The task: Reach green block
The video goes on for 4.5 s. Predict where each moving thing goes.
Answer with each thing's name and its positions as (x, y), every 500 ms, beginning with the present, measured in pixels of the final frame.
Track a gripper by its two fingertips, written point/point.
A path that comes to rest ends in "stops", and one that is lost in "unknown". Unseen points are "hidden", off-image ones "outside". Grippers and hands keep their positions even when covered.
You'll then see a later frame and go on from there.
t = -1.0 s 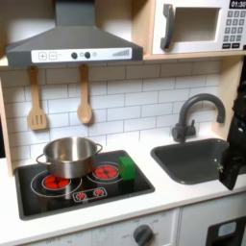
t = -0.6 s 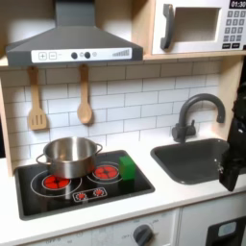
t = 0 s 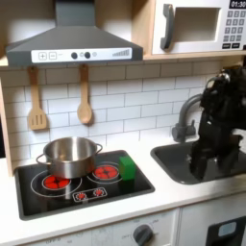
gripper: (198, 177)/(220, 172) (174, 168)/(196, 163) (156, 161)/(177, 156) (140, 156)/(160, 152) (129, 155)/(149, 151) (123, 156)/(143, 152) (120, 160)/(139, 157) (117, 167)/(136, 164) (116, 174)/(135, 170) (116, 175)/(135, 172)

